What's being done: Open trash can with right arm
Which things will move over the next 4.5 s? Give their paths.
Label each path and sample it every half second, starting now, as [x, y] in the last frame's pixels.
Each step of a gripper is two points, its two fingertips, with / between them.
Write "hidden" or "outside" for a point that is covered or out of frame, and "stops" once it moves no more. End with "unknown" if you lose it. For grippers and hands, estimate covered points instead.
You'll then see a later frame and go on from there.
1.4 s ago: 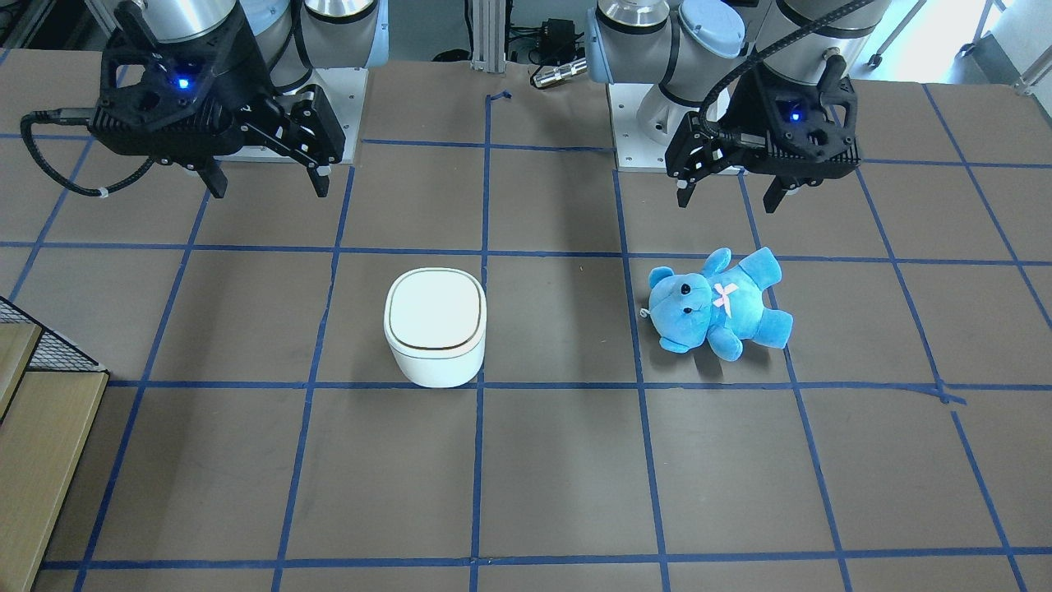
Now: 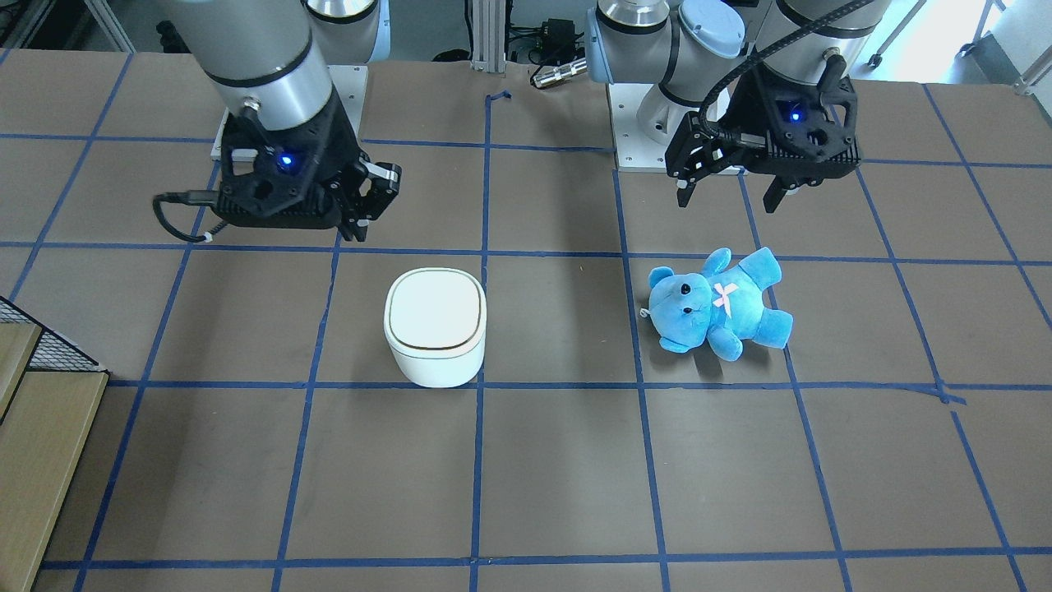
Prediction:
white trash can lid: [436, 307] [436, 307] [436, 307] [436, 308] [439, 306] [449, 297] [457, 289] stops
robot's right gripper: [363, 235]/[348, 234] [397, 278]/[396, 278] [397, 290]/[397, 290] [399, 294]/[398, 294] [399, 294]/[399, 294] [398, 295]/[398, 294] [387, 265]/[351, 262] [348, 217]/[261, 206] [289, 182]/[195, 174] [282, 179]/[187, 172]

